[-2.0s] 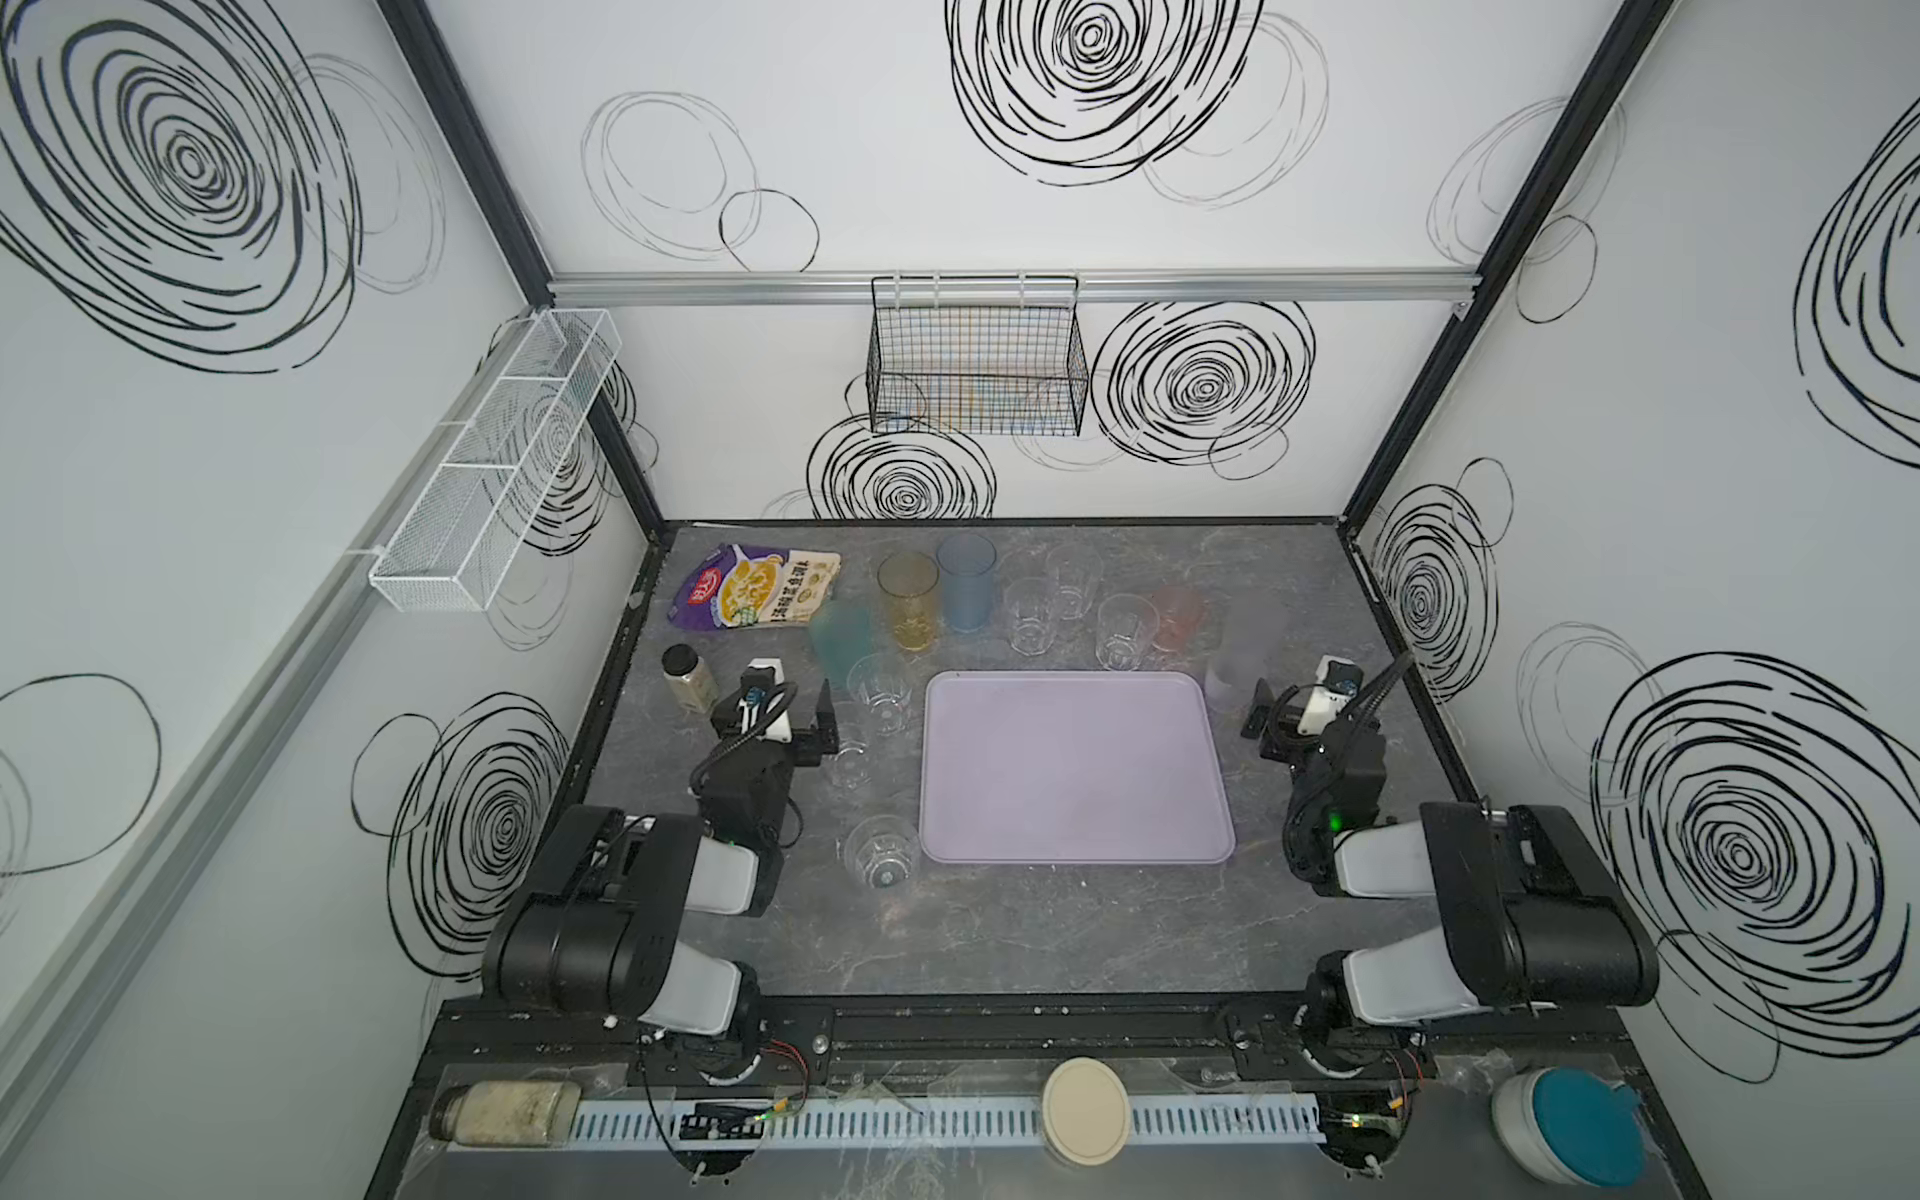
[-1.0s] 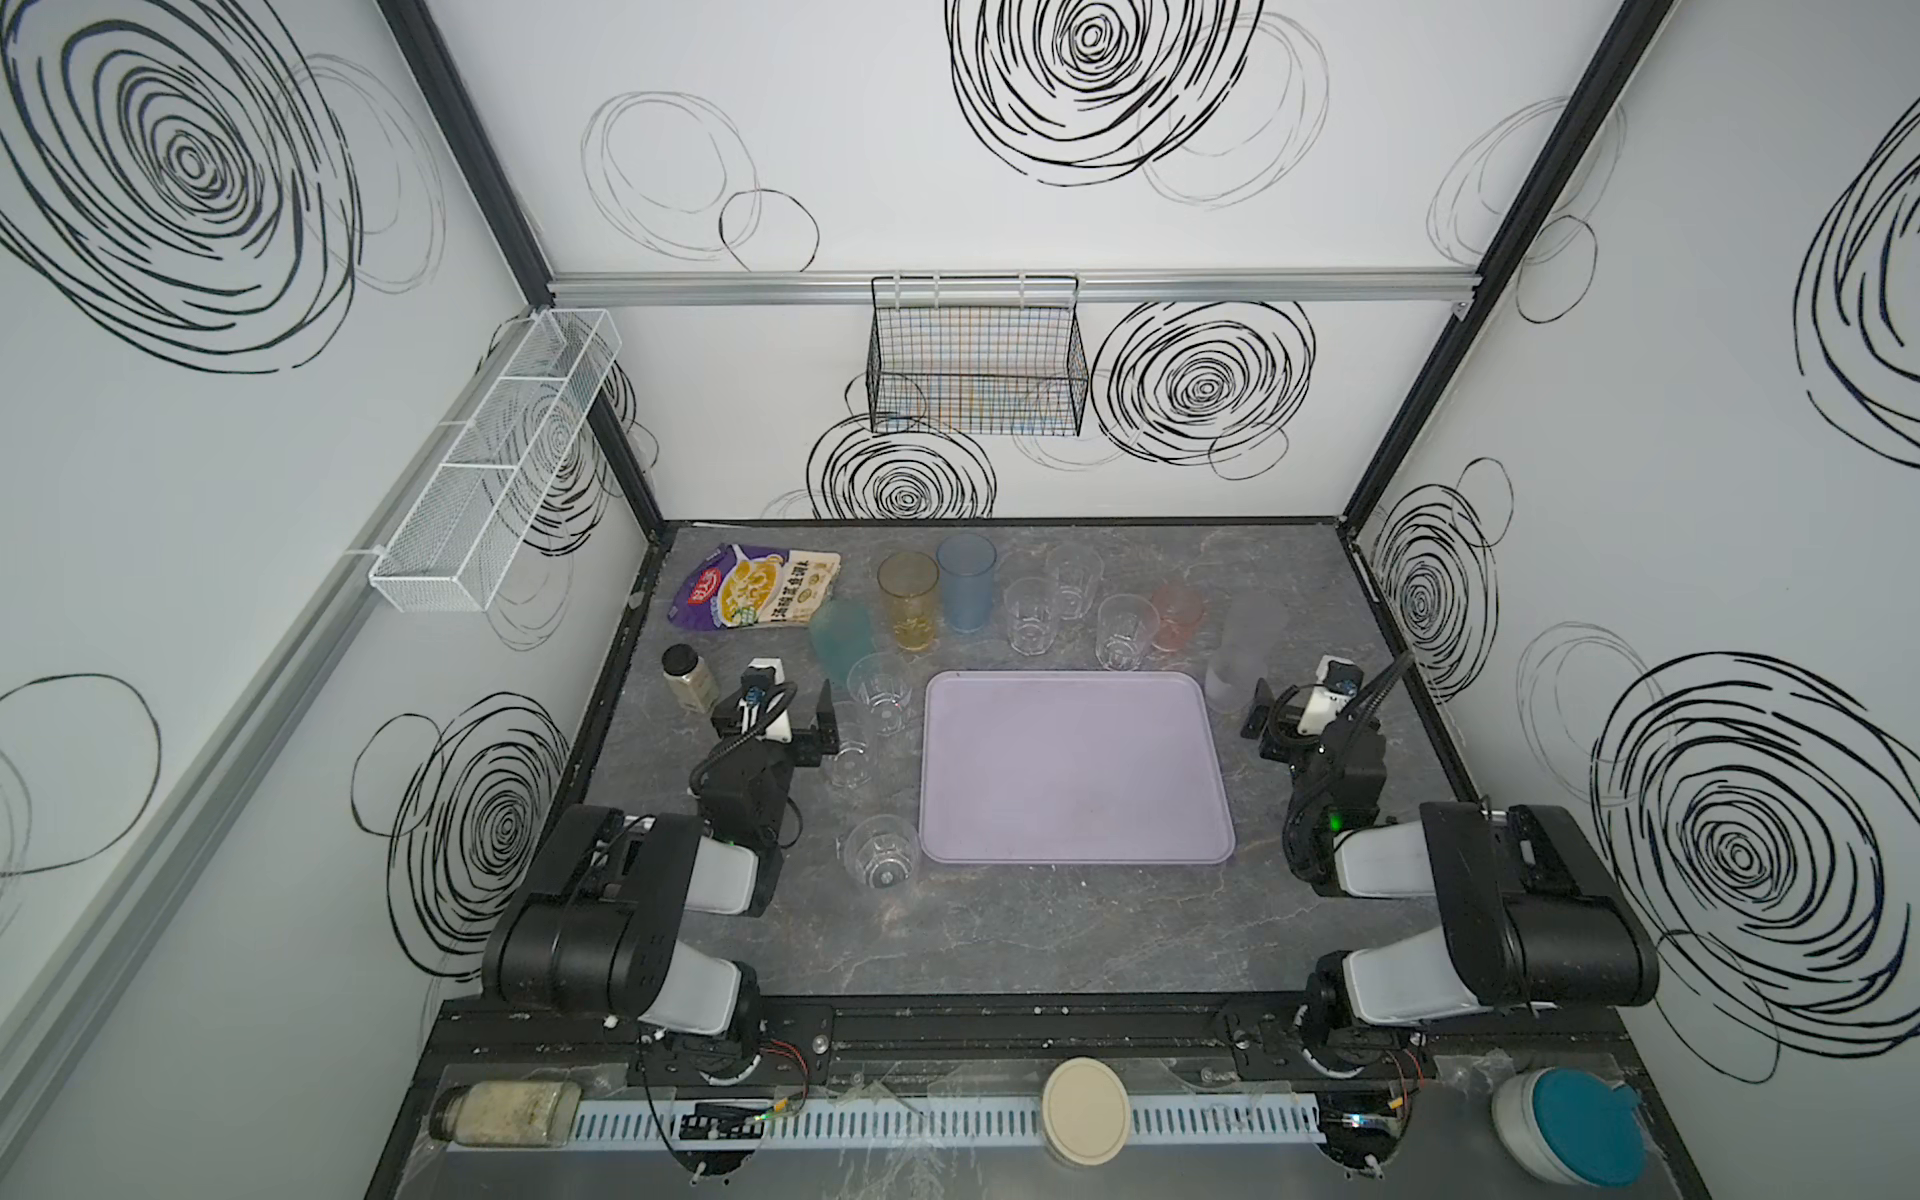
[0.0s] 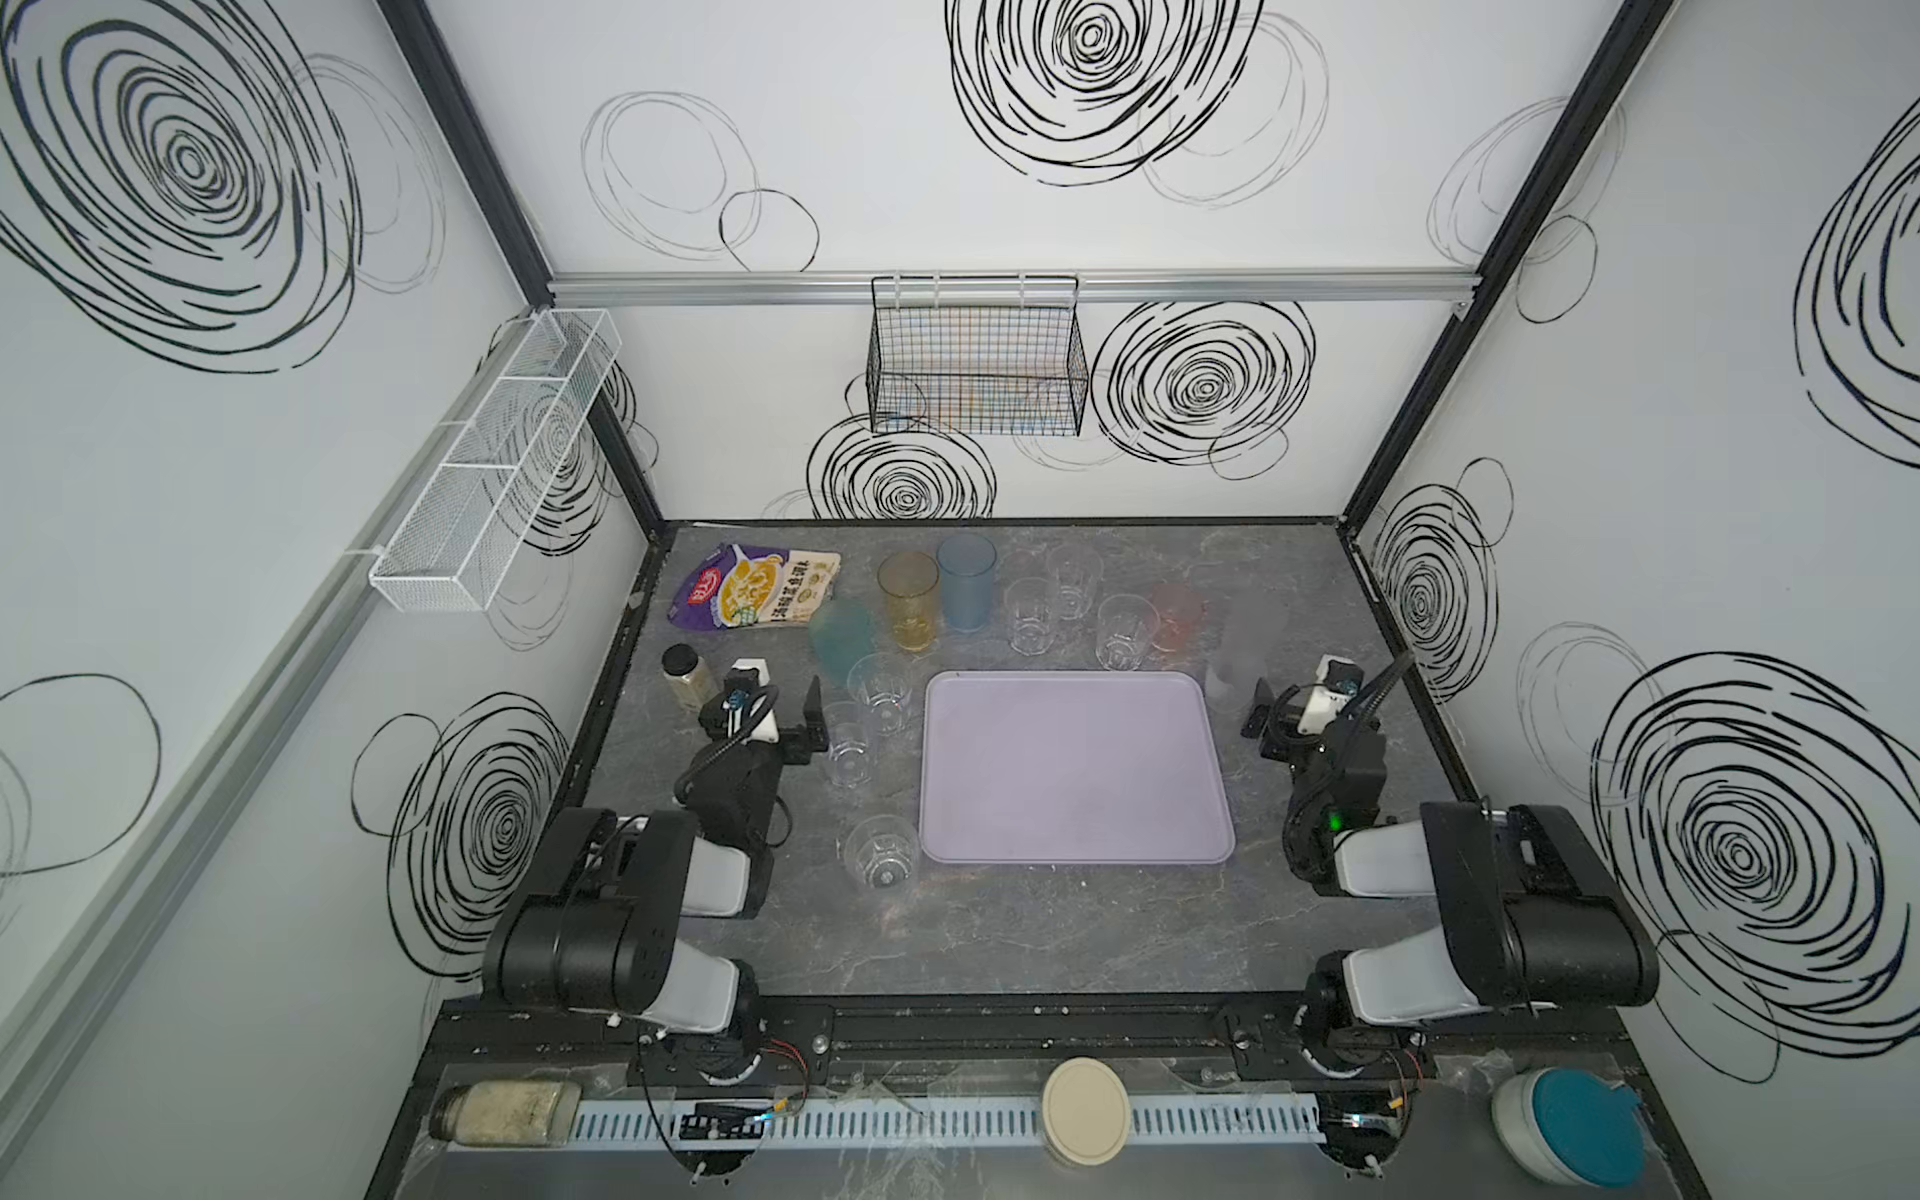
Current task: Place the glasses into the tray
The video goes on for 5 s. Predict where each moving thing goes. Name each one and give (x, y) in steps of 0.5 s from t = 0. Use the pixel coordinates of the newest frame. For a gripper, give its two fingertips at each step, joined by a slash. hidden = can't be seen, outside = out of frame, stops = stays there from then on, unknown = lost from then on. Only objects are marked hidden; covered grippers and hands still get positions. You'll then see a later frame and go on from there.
left gripper: (717, 681)/(816, 675) (714, 693)/(813, 684) (702, 690)/(801, 672) (678, 639)/(777, 618) (687, 611)/(776, 590) (766, 627)/(833, 614) (825, 653)/(879, 651) (814, 682)/(865, 683) (827, 706)/(869, 704) (868, 710)/(898, 703) (886, 713)/(910, 703)
right gripper: (1260, 678)/(1320, 687) (1257, 654)/(1314, 663) (1275, 642)/(1320, 657) (1245, 621)/(1282, 642) (1203, 625)/(1231, 646) (1142, 660)/(1162, 683) (1075, 695)/(1094, 726) (998, 736)/(1018, 769) (961, 710)/(976, 741) (995, 589)/(1001, 612) (1000, 540)/(1004, 560)

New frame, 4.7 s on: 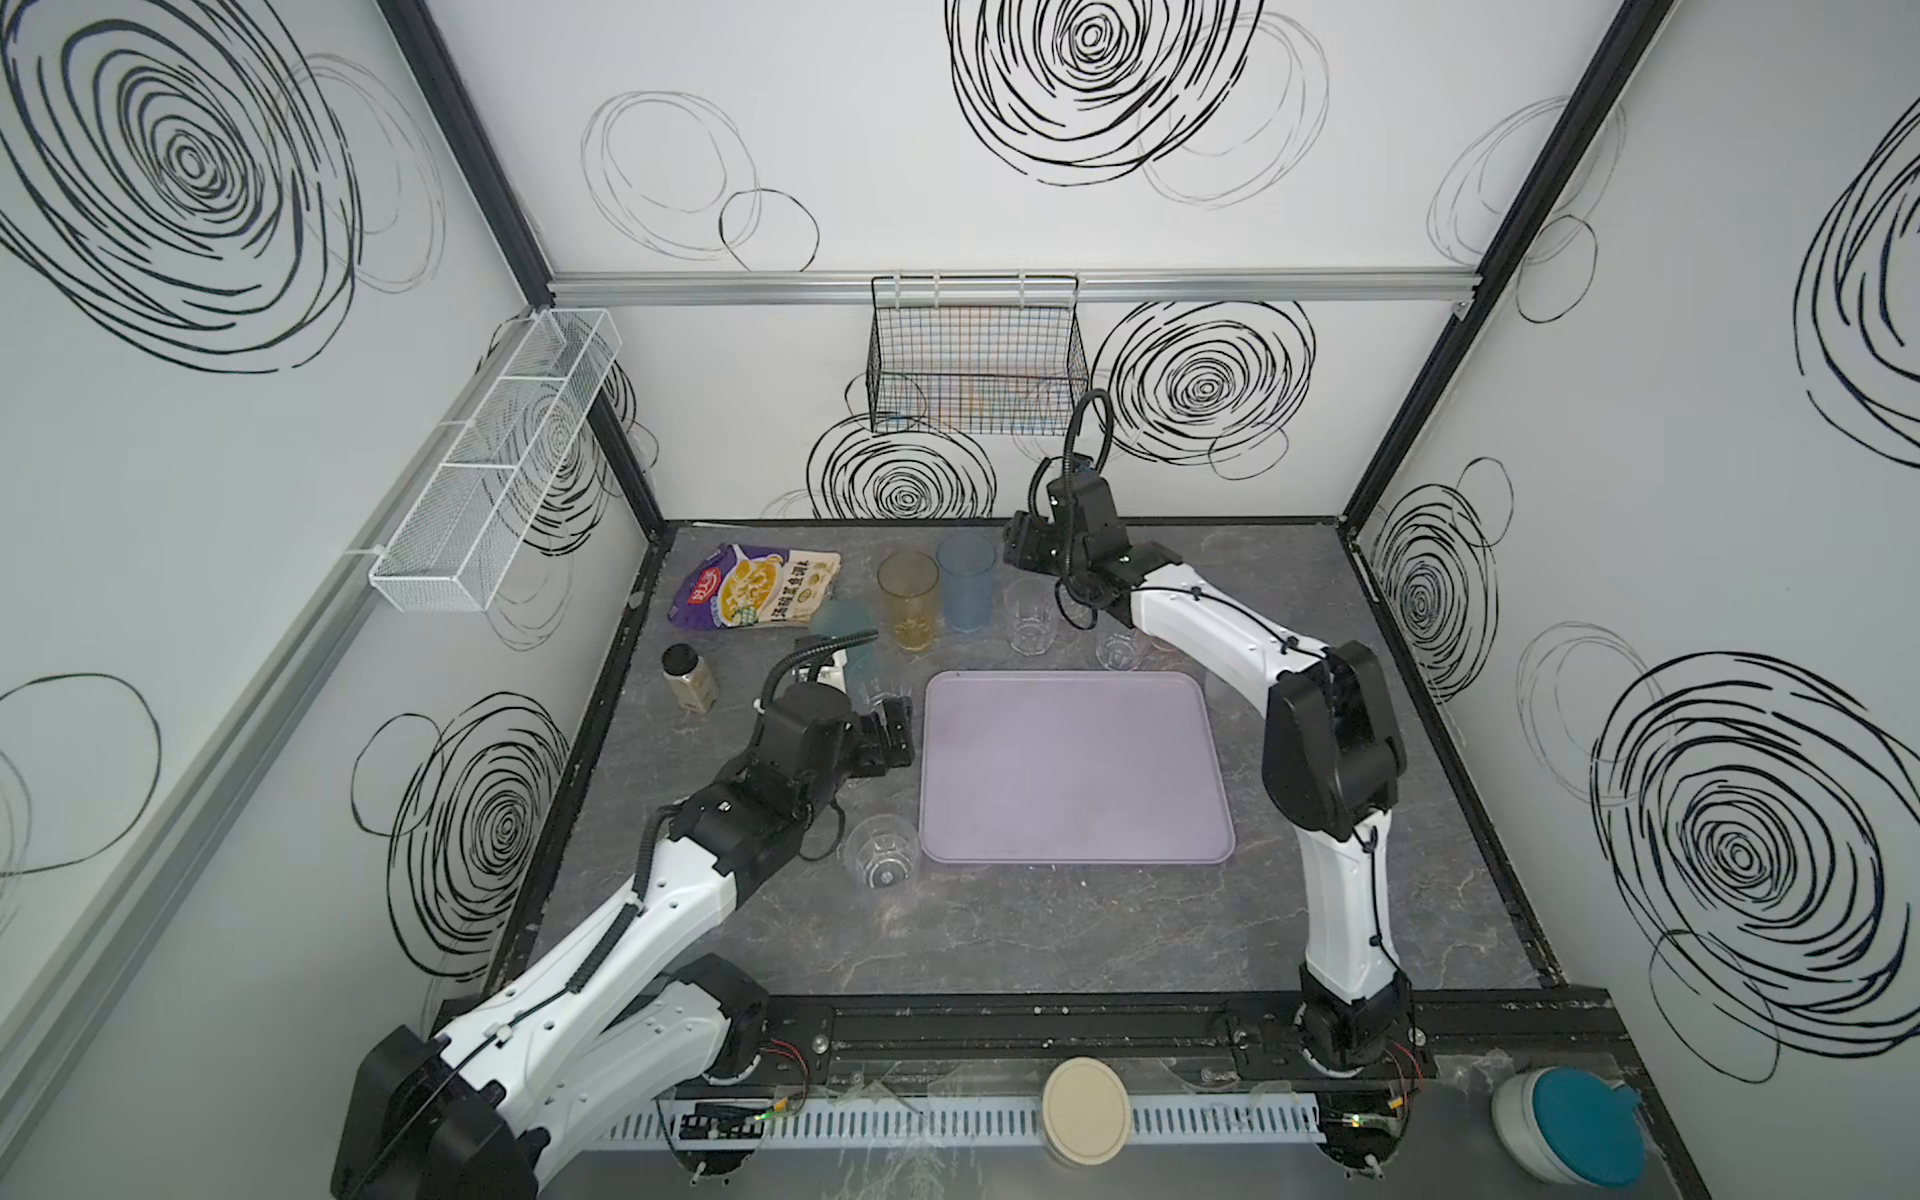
right gripper: (1008, 540)/(1011, 561) (994, 540)/(999, 560) (981, 540)/(986, 558) (976, 533)/(982, 553) (973, 544)/(984, 561) (974, 558)/(987, 571) stops

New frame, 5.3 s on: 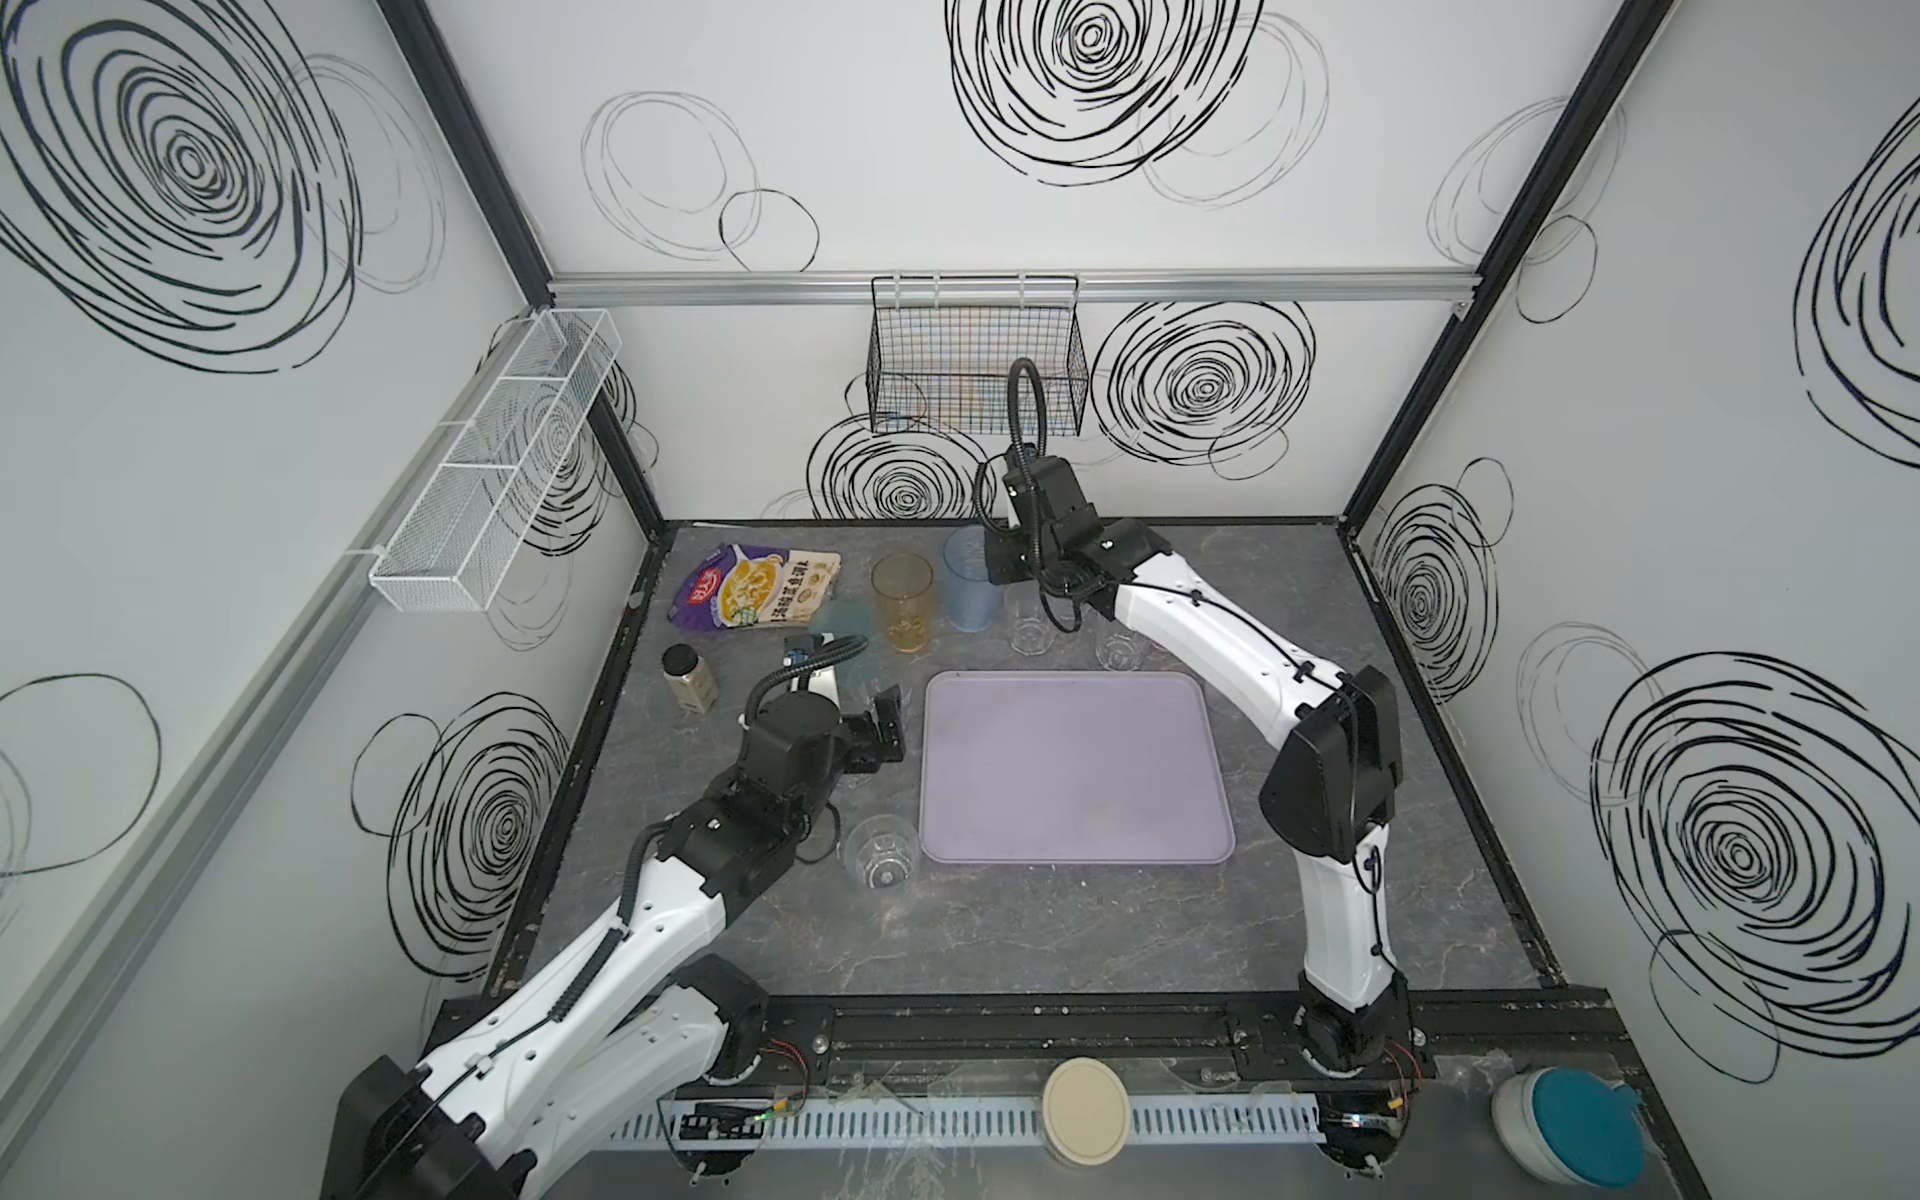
blue translucent tumbler: (969, 579) (952, 645) (951, 663) stops
amber translucent tumbler: (903, 600) (903, 600) (903, 600) (903, 600) (903, 600) (903, 600) (903, 600) (903, 600) (905, 591) (911, 568) (900, 530)
left gripper: (873, 702)/(897, 687) (871, 704)/(891, 689) (870, 705)/(888, 690) (870, 707)/(888, 692) (871, 676)/(887, 658) (873, 622)/(885, 600) (875, 569)/(882, 543) (890, 580)/(902, 565) (889, 582)/(900, 574) (898, 574)/(907, 571) (883, 559)/(892, 553)
right gripper: (990, 573)/(999, 579) (966, 631)/(975, 637) (965, 643)/(975, 650) (959, 649)/(973, 659) (981, 657)/(996, 673) (1022, 666)/(1037, 690) (1063, 676)/(1078, 708) stops

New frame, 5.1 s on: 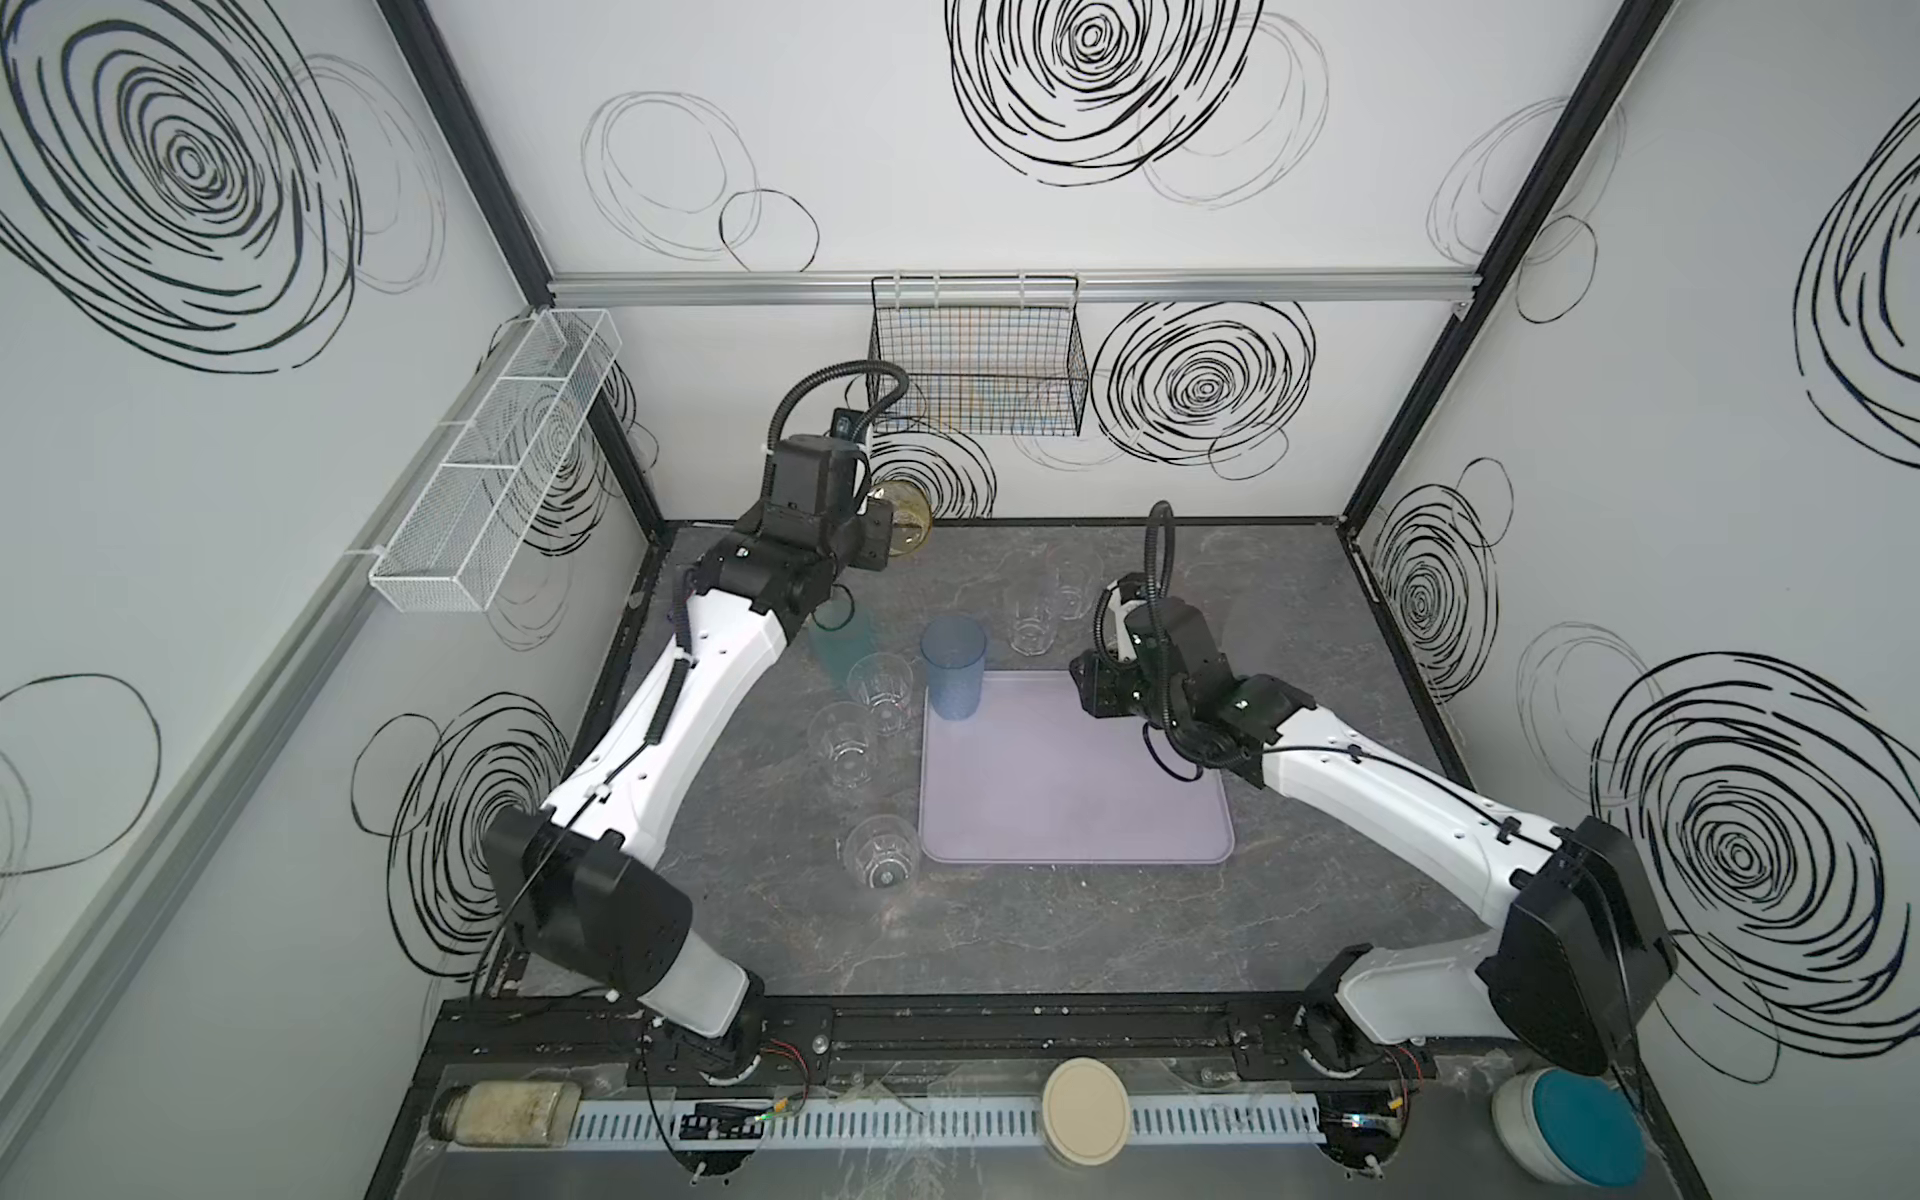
amber translucent tumbler: (897, 522) (1041, 717) (971, 729) (952, 719) stops
left gripper: (879, 555)/(888, 549) (1011, 741)/(1020, 735) (947, 748)/(956, 743) (928, 731)/(937, 727) (932, 730)/(941, 724) (930, 733)/(939, 727) (928, 724)/(941, 716) (895, 696)/(912, 680) (822, 643)/(829, 618) (810, 635)/(817, 609) (823, 635)/(832, 617)
right gripper: (1074, 675)/(1089, 711) (1122, 672)/(1134, 705) (1082, 704)/(1094, 737) (1061, 712)/(1073, 745) (1058, 715)/(1070, 748) (1056, 717)/(1068, 750) (1056, 717)/(1068, 750) (1053, 716)/(1064, 749) (1045, 714)/(1055, 747) (1045, 728)/(1052, 761) (1047, 735)/(1056, 768)

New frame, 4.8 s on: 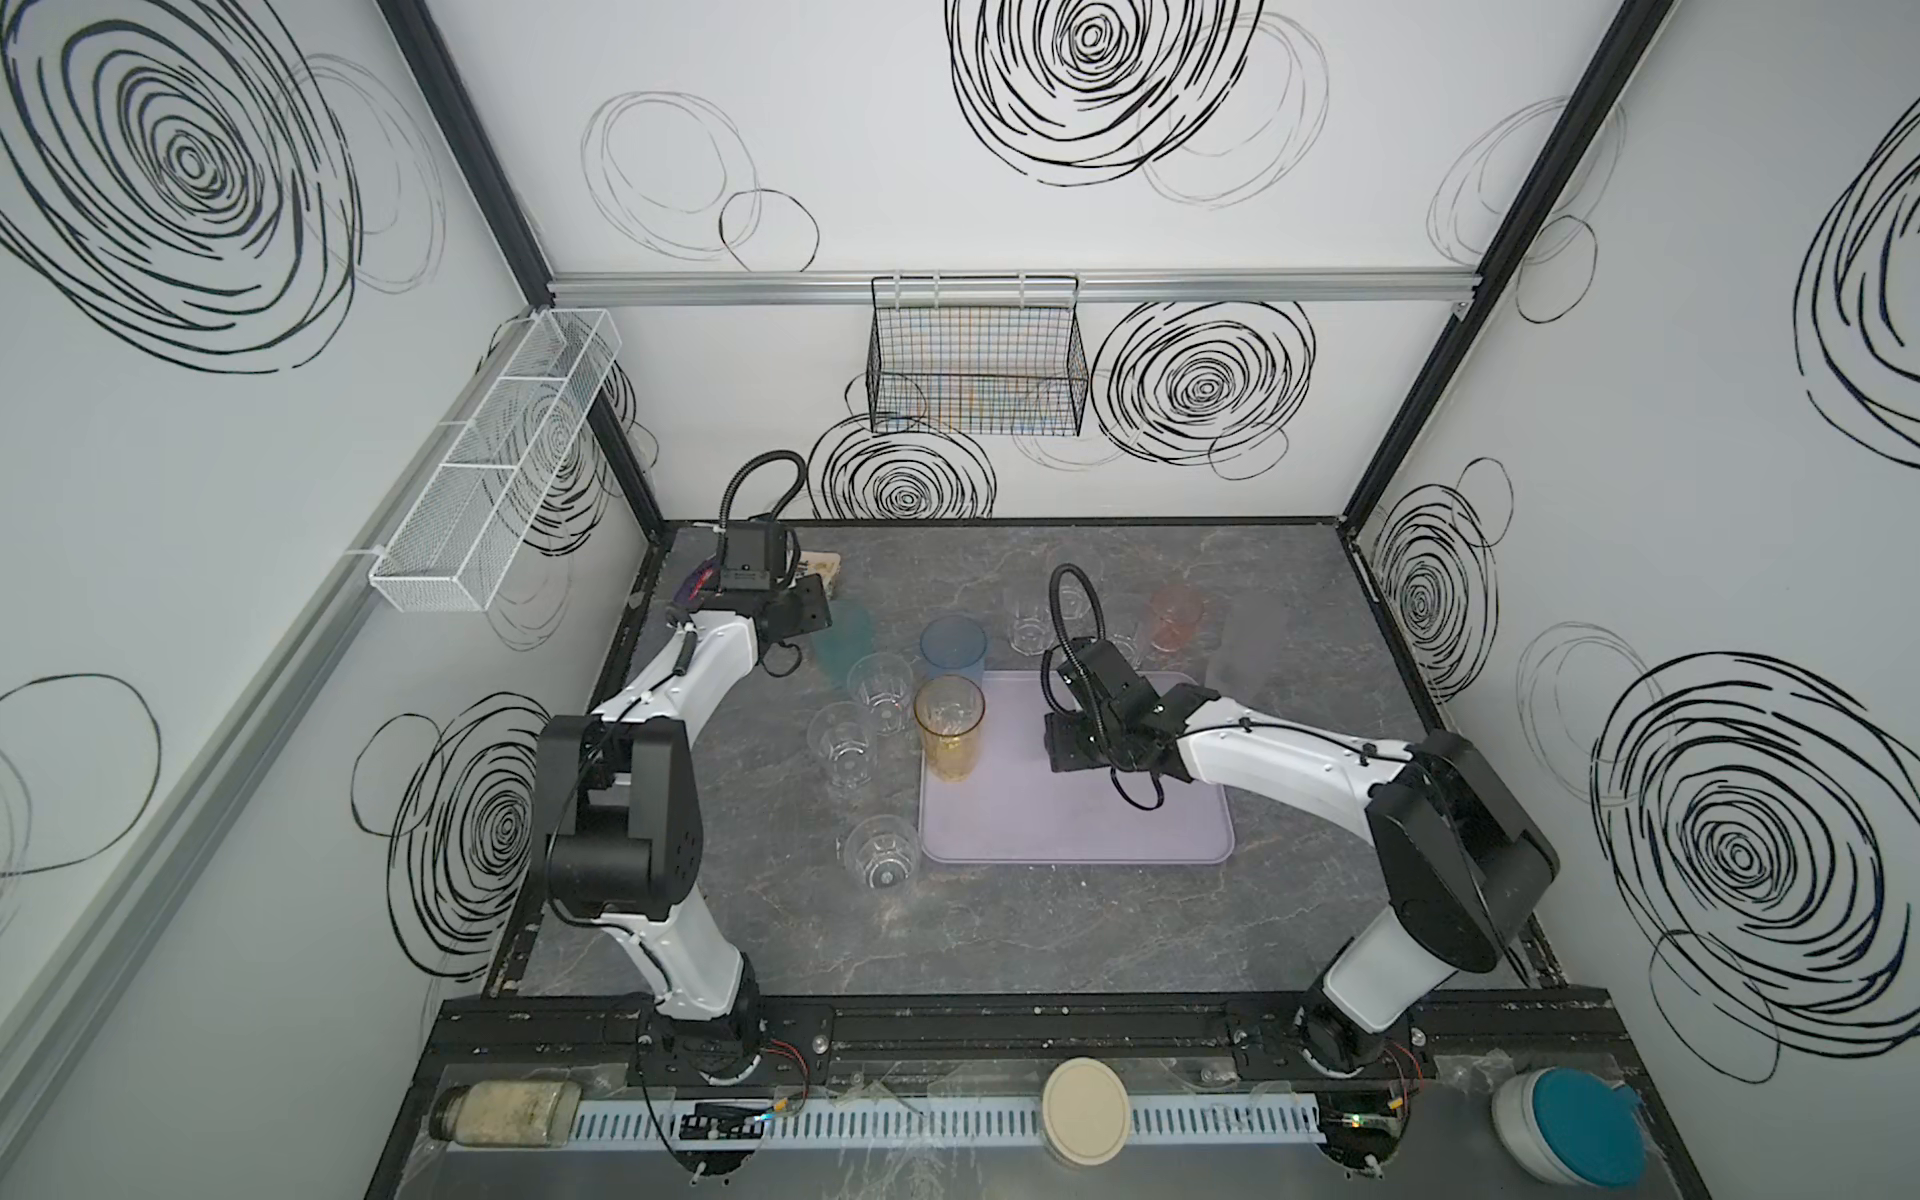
teal translucent tumbler: (846, 642) (846, 642) (852, 618) (921, 697) (990, 775) (990, 802) (956, 802) stops
left gripper: (819, 633)/(828, 609) (828, 639)/(837, 630) (831, 636)/(837, 627) (899, 717)/(906, 710) (966, 799)/(975, 792) (967, 826)/(977, 820) (935, 822)/(944, 816) (932, 822)/(941, 816) (936, 810)/(957, 792) (915, 714)/(936, 678) (825, 678)/(831, 648)
right gripper: (1047, 735)/(1056, 768) (1047, 735)/(1056, 768) (1053, 732)/(1062, 765) (1080, 718)/(1088, 750) (1108, 704)/(1114, 735) (1097, 712)/(1104, 744) (1070, 730)/(1079, 763) (1063, 733)/(1072, 766) (1053, 741)/(1062, 774) (1044, 720)/(1053, 750) (1104, 669)/(1110, 699)

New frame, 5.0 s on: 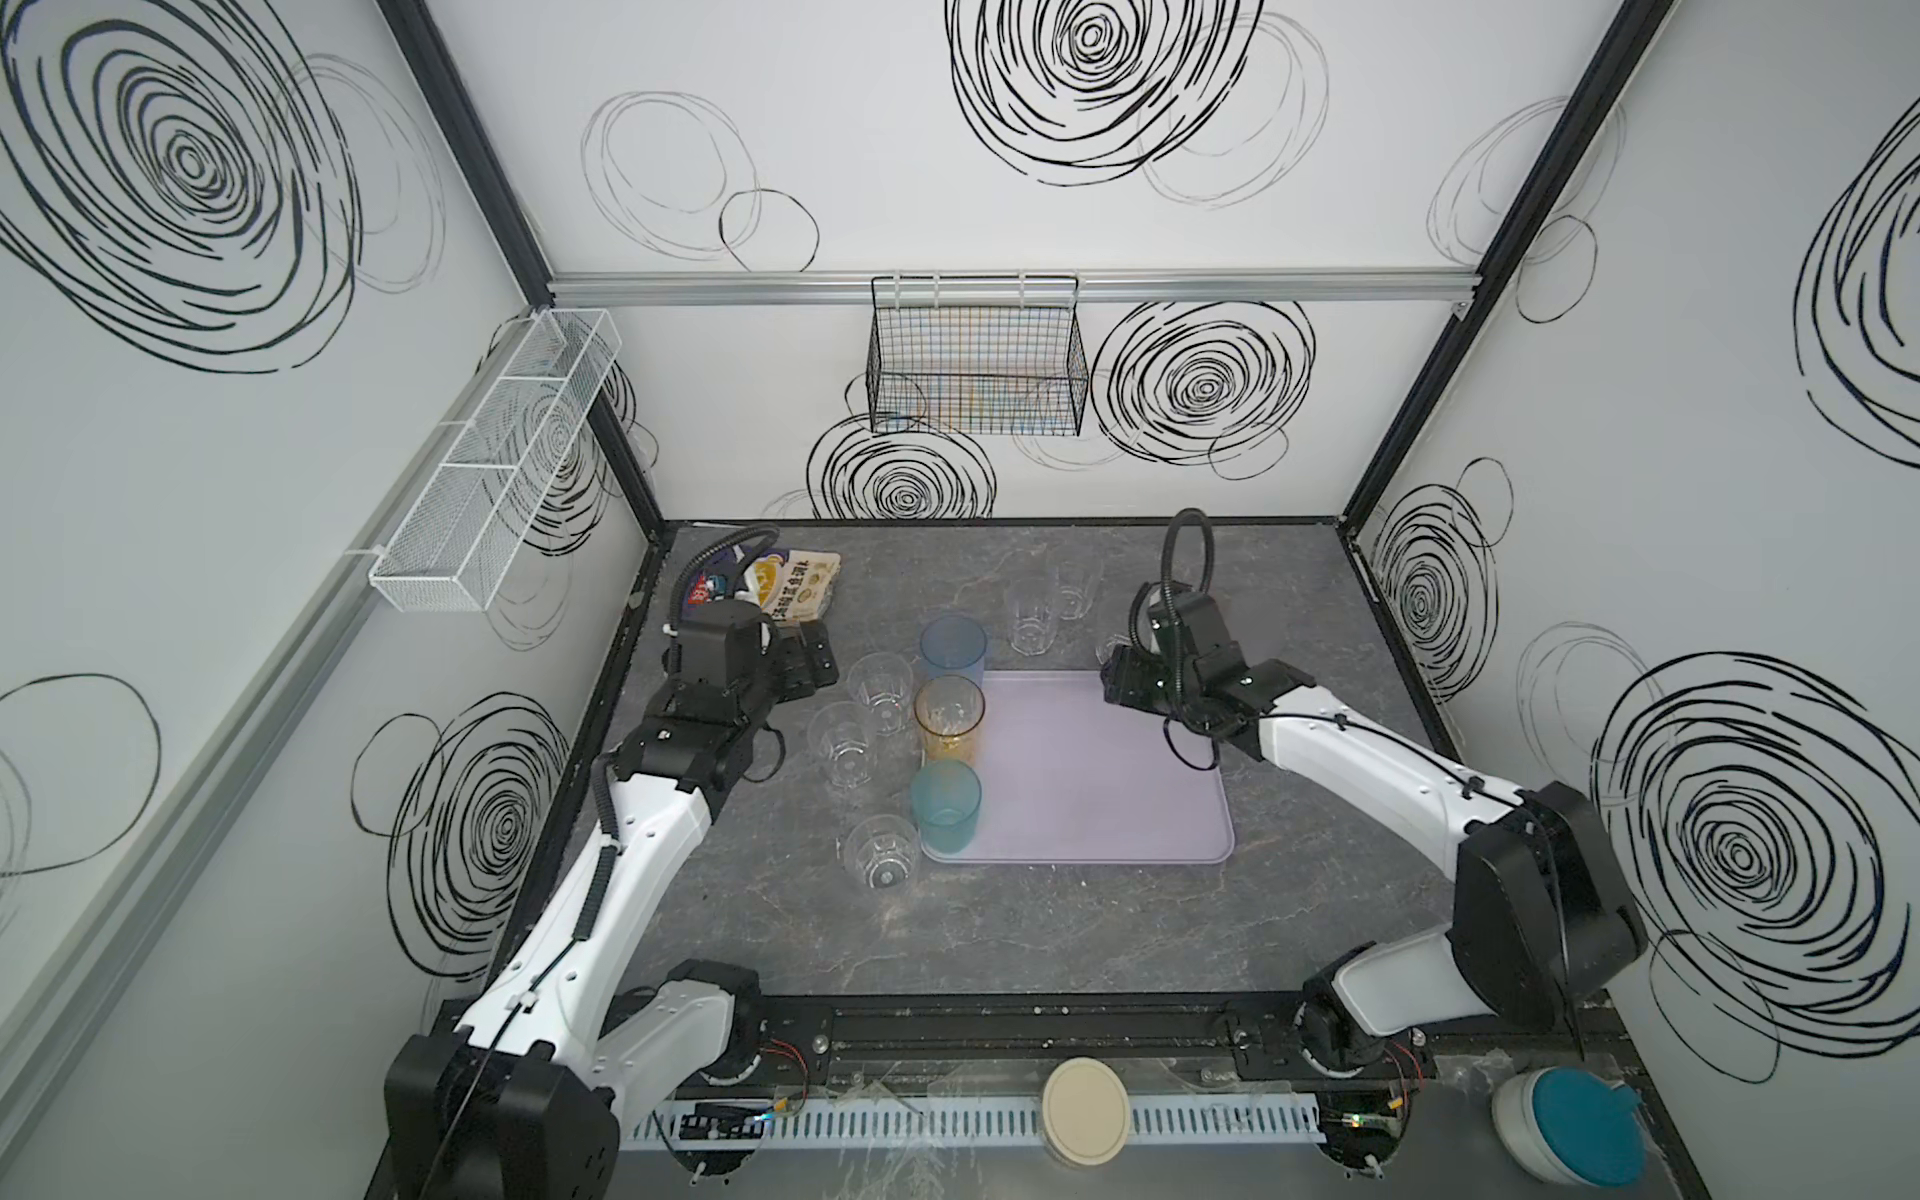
clear glass: (1029, 618) (1029, 618) (1029, 618) (1029, 618) (1029, 618) (1029, 618) (1031, 613) (1051, 648) (1041, 665) (1022, 675) (1012, 680)
left gripper: (825, 678)/(831, 648) (861, 706)/(867, 676) (876, 717)/(882, 687) (872, 719)/(880, 689) (868, 720)/(877, 690) (865, 720)/(874, 688) (866, 720)/(873, 689) (872, 725)/(880, 695) (890, 732)/(901, 702) (911, 739)/(925, 710) (920, 741)/(935, 710)
right gripper: (1104, 669)/(1110, 699) (1181, 607)/(1181, 633) (1144, 587)/(1144, 610) (1064, 598)/(1069, 617) (1043, 607)/(1051, 623) (1044, 616)/(1053, 624) (1051, 606)/(1060, 612) (1065, 649)/(1074, 655) (1051, 666)/(1060, 672) (1030, 673)/(1039, 679) (1021, 668)/(1032, 678)

